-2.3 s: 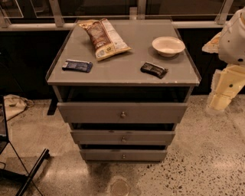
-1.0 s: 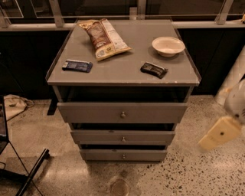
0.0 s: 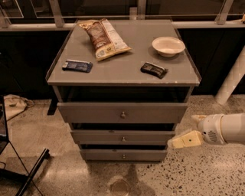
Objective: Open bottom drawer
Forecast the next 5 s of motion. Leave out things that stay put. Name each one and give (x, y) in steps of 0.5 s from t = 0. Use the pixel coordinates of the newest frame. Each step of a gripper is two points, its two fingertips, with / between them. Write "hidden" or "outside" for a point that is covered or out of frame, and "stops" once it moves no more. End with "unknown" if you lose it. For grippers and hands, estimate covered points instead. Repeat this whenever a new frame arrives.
robot gripper with yellow fingers: (169, 144)/(193, 117) (169, 149)/(195, 120) (165, 149)/(193, 127) (161, 148)/(190, 133) (159, 150)/(190, 136) (158, 152)/(189, 139) (154, 154)/(186, 144) (148, 160)/(177, 152) (147, 159)/(169, 153) (153, 156)/(161, 154) (155, 156)/(158, 154)

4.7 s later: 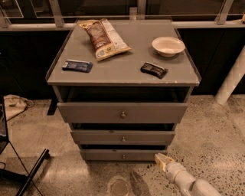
robot gripper with yellow fingers: (155, 155)/(158, 154) (155, 156)/(158, 154) (155, 156)/(157, 154) (152, 153)/(154, 151) (149, 149)/(151, 148) (147, 147)/(150, 146) (147, 147)/(149, 146) (148, 148)/(150, 147) (147, 148)/(149, 147) (147, 149)/(149, 147) (149, 150)/(150, 149)

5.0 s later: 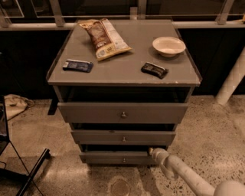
gray drawer with knob: (124, 155) (123, 156) (123, 158) (123, 161) (123, 164) (123, 164) (123, 164) (123, 166) (122, 168) (122, 170) (123, 172)
robot gripper with yellow fingers: (149, 150)/(150, 149) (149, 151)/(150, 149) (149, 155)/(150, 153) (150, 161)/(151, 159) (150, 166)/(152, 164) (150, 168)/(151, 166) (149, 168)/(150, 166) (148, 170)/(149, 168) (147, 173)/(148, 171) (147, 177)/(148, 175) (147, 179)/(149, 177)

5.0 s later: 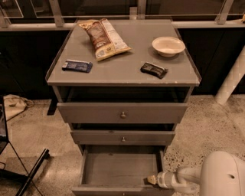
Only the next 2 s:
robot gripper with yellow fingers: (147, 179)/(149, 177) (149, 178)/(150, 176) (151, 177)/(152, 175) (151, 178)/(154, 175) (147, 178)/(157, 173)

